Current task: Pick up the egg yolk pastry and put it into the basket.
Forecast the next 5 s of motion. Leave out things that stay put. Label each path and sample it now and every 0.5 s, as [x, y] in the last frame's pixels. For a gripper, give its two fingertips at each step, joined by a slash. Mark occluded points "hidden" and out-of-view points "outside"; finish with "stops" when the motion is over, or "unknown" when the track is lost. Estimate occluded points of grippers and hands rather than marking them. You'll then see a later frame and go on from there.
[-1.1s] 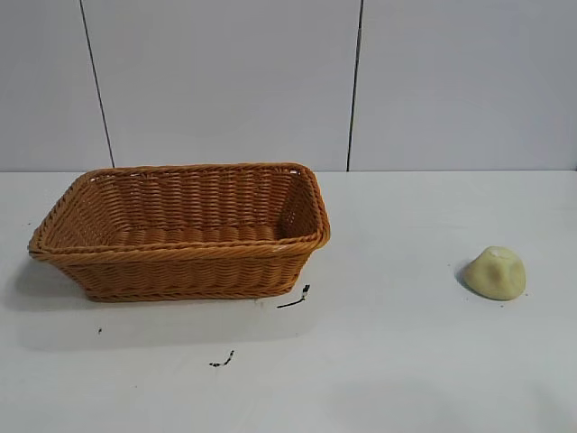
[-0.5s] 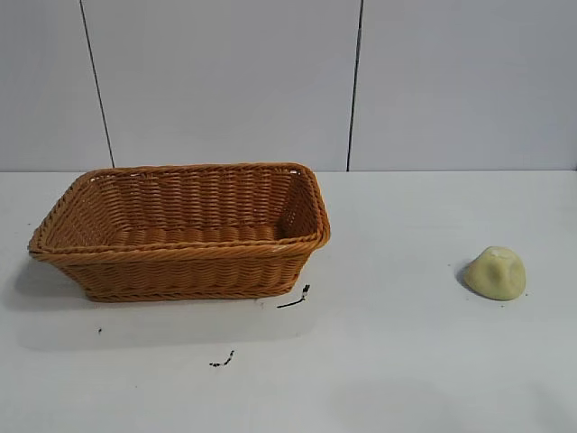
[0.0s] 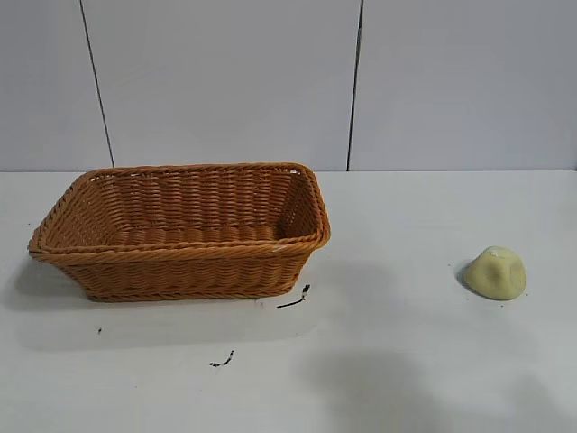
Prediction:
pale yellow egg yolk pastry: [495, 273] [495, 273] [495, 273] [495, 273] [495, 272] [491, 235] [446, 117] [314, 133] [204, 164] [203, 213] [201, 232]
robot's right gripper: outside outside [501, 207]/[562, 206] [476, 264]/[532, 263] [475, 280]/[521, 279] [494, 267]/[504, 267] [465, 102]/[475, 102] [346, 92]/[355, 91] [202, 170]/[211, 167] [193, 220]/[221, 211] [188, 125]/[239, 116]

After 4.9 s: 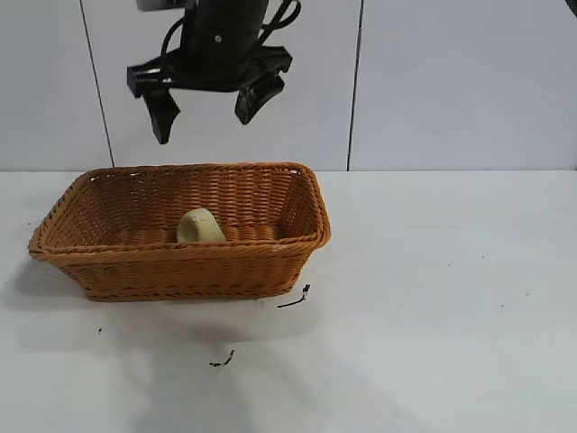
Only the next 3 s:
robot's right gripper: [182, 145]/[233, 134] [309, 92]/[355, 87] [431, 89]/[479, 87] [464, 51]/[518, 48] outside outside outside

